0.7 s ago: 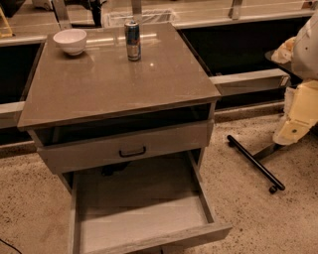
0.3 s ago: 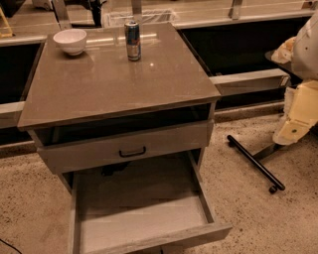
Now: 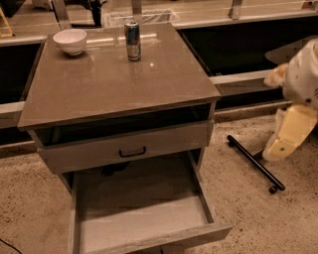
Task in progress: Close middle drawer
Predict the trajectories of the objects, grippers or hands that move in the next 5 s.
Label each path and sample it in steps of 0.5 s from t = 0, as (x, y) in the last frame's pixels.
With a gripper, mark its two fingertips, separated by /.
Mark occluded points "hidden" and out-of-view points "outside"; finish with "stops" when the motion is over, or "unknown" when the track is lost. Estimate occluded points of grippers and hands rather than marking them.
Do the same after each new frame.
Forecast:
robot gripper: (265, 82)/(265, 157) (238, 140)/(239, 209) (225, 170)/(227, 233) (220, 187)/(223, 243) (214, 204)/(219, 252) (207, 217)/(210, 250) (200, 230)/(202, 246) (191, 242)/(192, 246) (178, 252)/(179, 252) (170, 251)/(171, 252) (165, 246)/(166, 252)

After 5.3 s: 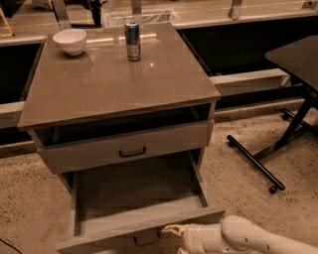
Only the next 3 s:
grey wooden drawer with black handle: (140, 193) (137, 176) (133, 162) (133, 161) (133, 159) (133, 158) (132, 156)
robot gripper: (162, 230)/(166, 252) (160, 203)/(167, 249) (152, 184)/(156, 236) (152, 186)/(155, 226) (152, 187)/(153, 216) (153, 184)/(153, 212) (157, 174)/(156, 217)

